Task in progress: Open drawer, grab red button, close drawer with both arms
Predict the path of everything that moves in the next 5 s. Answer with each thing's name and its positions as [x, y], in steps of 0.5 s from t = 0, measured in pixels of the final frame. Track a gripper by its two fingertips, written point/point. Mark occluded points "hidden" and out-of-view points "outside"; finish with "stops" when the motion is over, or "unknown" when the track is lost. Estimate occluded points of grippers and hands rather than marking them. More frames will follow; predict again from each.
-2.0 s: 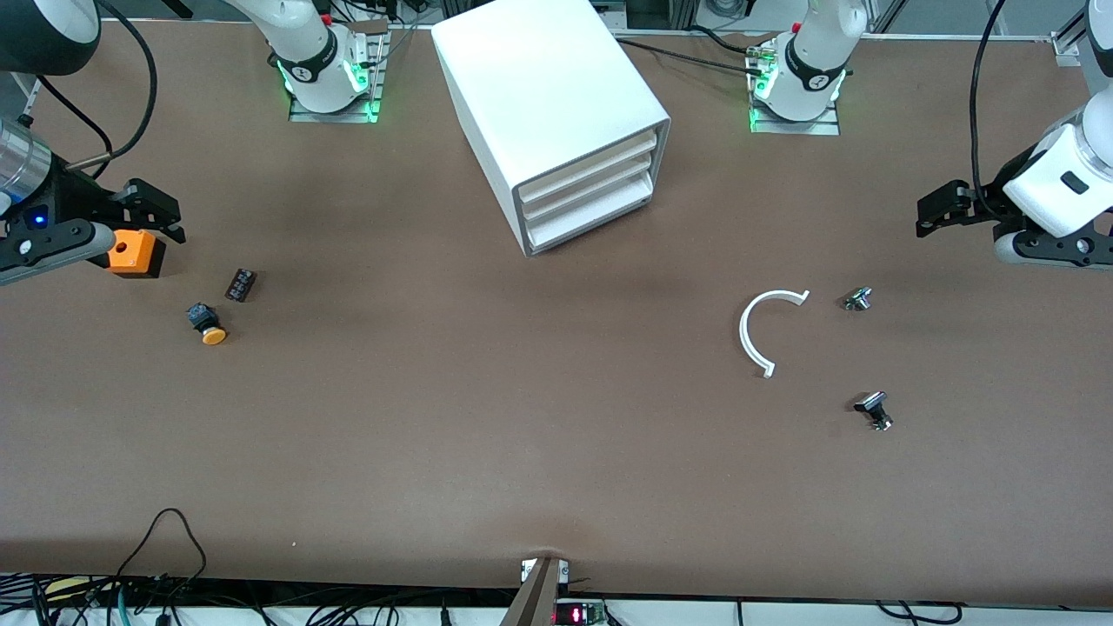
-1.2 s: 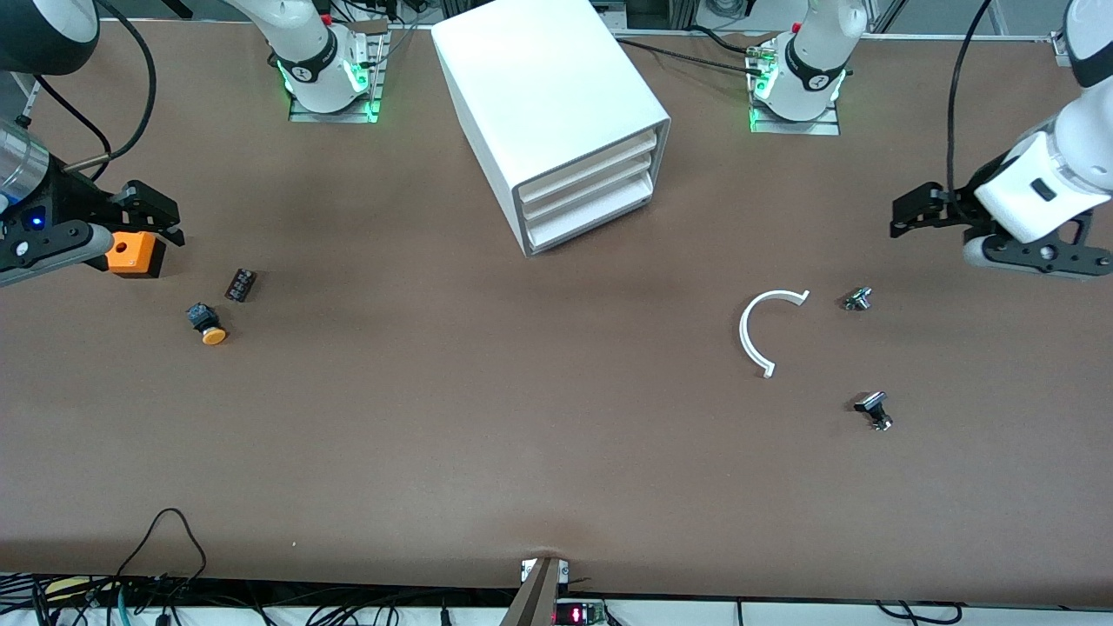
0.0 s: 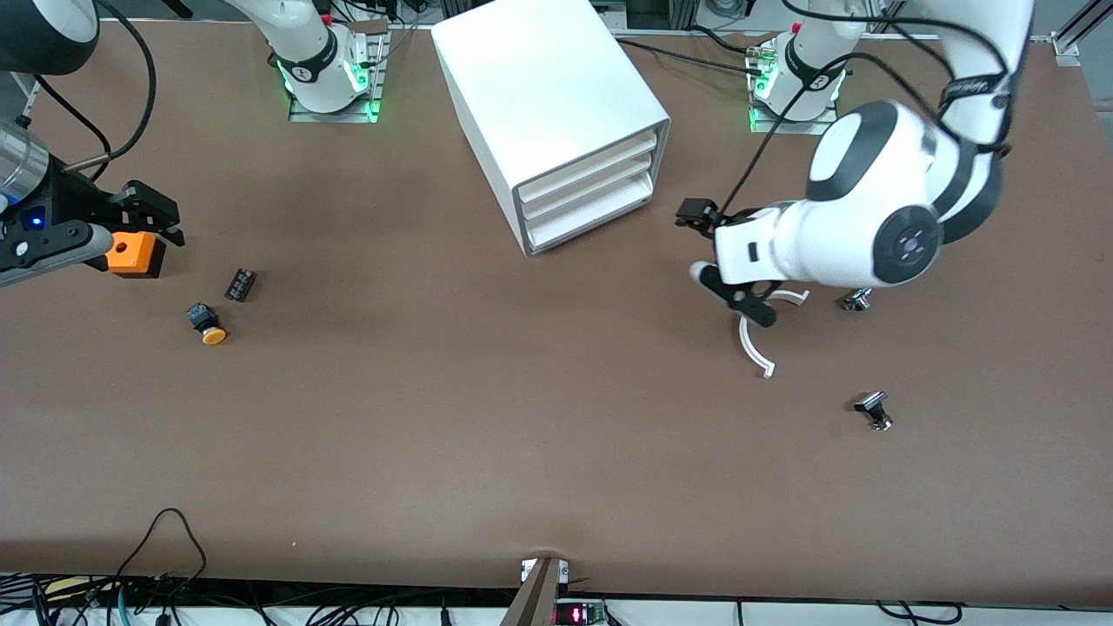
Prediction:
white drawer: [558, 141] [558, 141] [558, 141] [558, 141] [558, 141] [558, 141] [558, 141] [560, 143] [568, 157] [579, 175] [590, 192]
red push button: hidden hidden hidden hidden hidden hidden hidden hidden [556, 189] [567, 208] [579, 225]
robot's left gripper: [679, 221]/[721, 252] [639, 220]/[667, 256] [610, 211]/[625, 248] [587, 195]/[598, 232] [574, 185]/[582, 222] [568, 178]/[575, 214] [564, 183]/[566, 194] [567, 189]/[569, 196] [573, 207]/[574, 213] [584, 232]/[586, 237] [600, 255]/[602, 261]

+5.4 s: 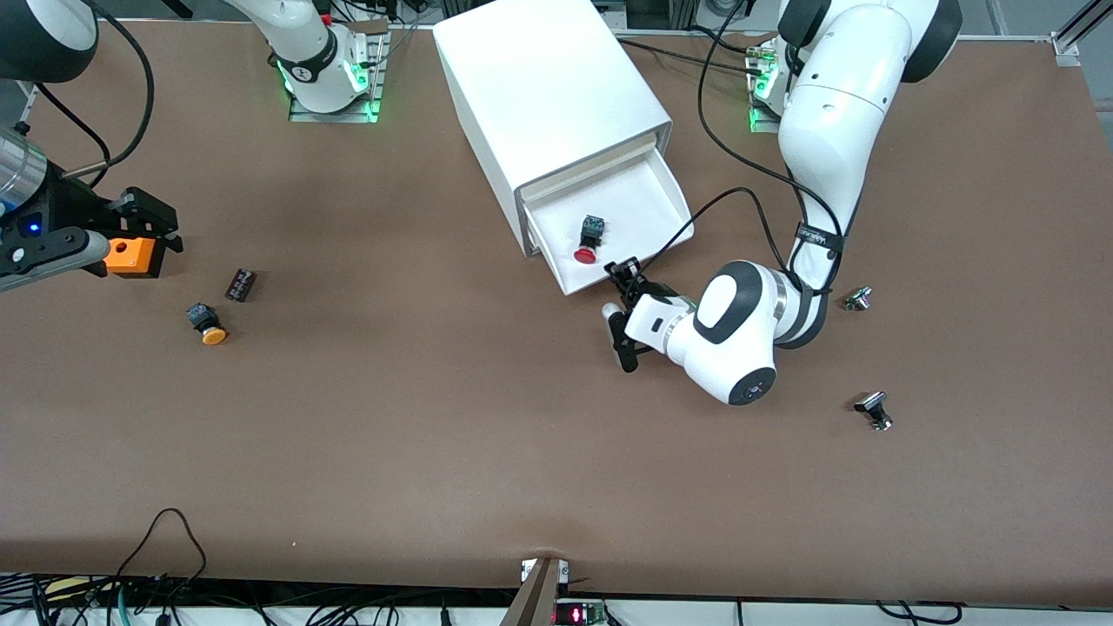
white drawer: [600, 207] [604, 216] [609, 224] stops
red push button: [590, 240] [593, 249] [596, 257] [598, 261] [598, 261] [598, 261] [598, 261] [598, 261] [598, 261] [593, 261] [579, 262]
robot's left gripper: [606, 266]/[608, 272] [607, 276]/[608, 281] [614, 286]/[616, 291] [617, 291]/[620, 300] [616, 287]/[630, 323] [662, 278]/[684, 316] [760, 271]/[801, 309] [857, 288]/[918, 305] [890, 289]/[958, 299] [922, 286]/[991, 293] [914, 291]/[981, 298]
robot's right gripper: [108, 272]/[177, 250] [112, 277]/[180, 254] [146, 295]/[209, 273] [153, 296]/[216, 272] [211, 288]/[274, 266] [308, 275]/[369, 262] [404, 259]/[464, 256] [518, 253]/[572, 260] [578, 247]/[627, 257] [575, 252]/[623, 262] [585, 258]/[611, 263]

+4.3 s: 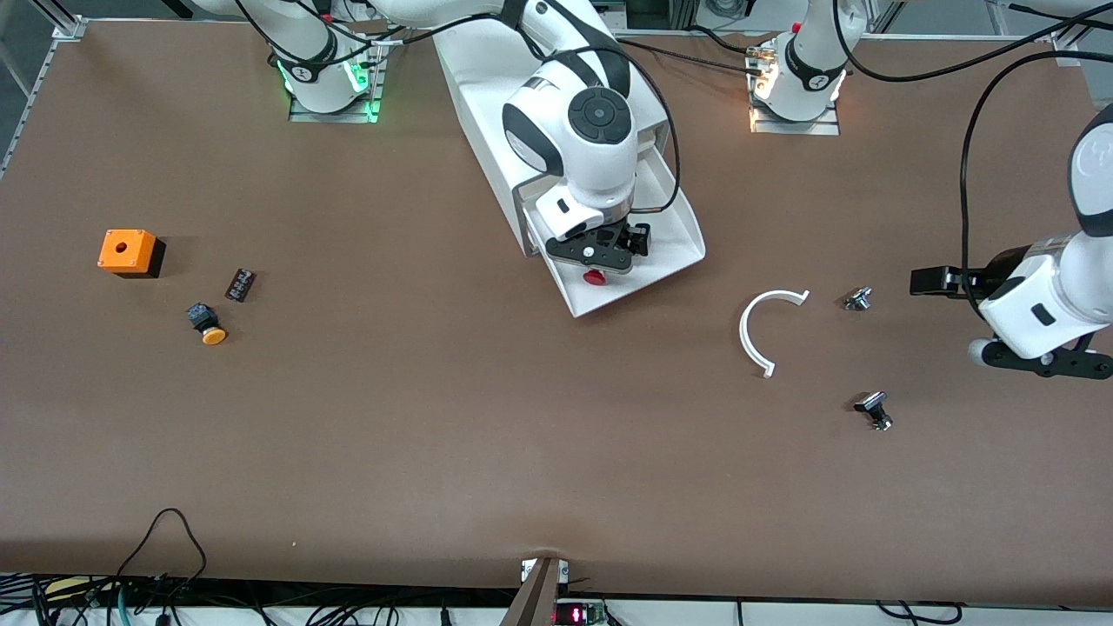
white drawer: [610, 228] [610, 228] [610, 228] [610, 228] [610, 228] [610, 228] [609, 227] [597, 204] [577, 170] [560, 144] [558, 141]
red push button: [598, 261] [585, 262] [572, 263] [558, 264] [417, 261] [276, 257] [254, 283] [270, 298] [283, 289] [287, 275] [290, 273]
robot's left gripper: [914, 288]/[983, 295] [928, 286]/[997, 293] [875, 291]/[940, 293] [753, 321]/[812, 309] [671, 334]/[721, 312] [640, 335]/[685, 312] [622, 314]/[666, 293] [607, 288]/[652, 270] [582, 253]/[626, 237] [566, 231]/[609, 216] [563, 228]/[607, 213]
robot's right gripper: [577, 248]/[627, 258] [581, 256]/[615, 263] [586, 261]/[608, 266] [548, 260]/[573, 264] [409, 255]/[438, 251] [269, 253]/[296, 242] [236, 281]/[259, 269] [265, 301]/[286, 292] [262, 293]/[281, 283] [276, 278]/[293, 268] [258, 286]/[296, 268]

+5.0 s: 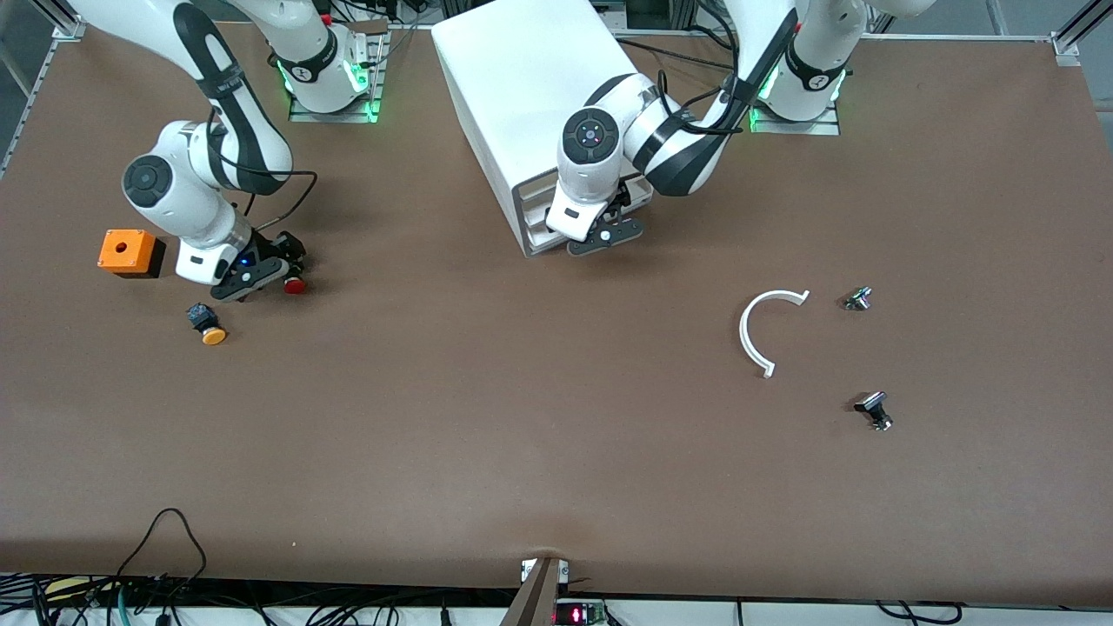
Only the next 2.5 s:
robot's left gripper: [563, 228]/[607, 213] [600, 274]/[643, 253] [680, 317]/[723, 289] [804, 313]/[855, 291] [879, 269]/[942, 261] [902, 220]/[971, 223]
robot's right gripper: [258, 286]/[296, 268] [213, 284]/[261, 261] [145, 267]/[202, 239] [138, 253]/[198, 230] [130, 249]/[195, 224] [111, 250]/[178, 226]

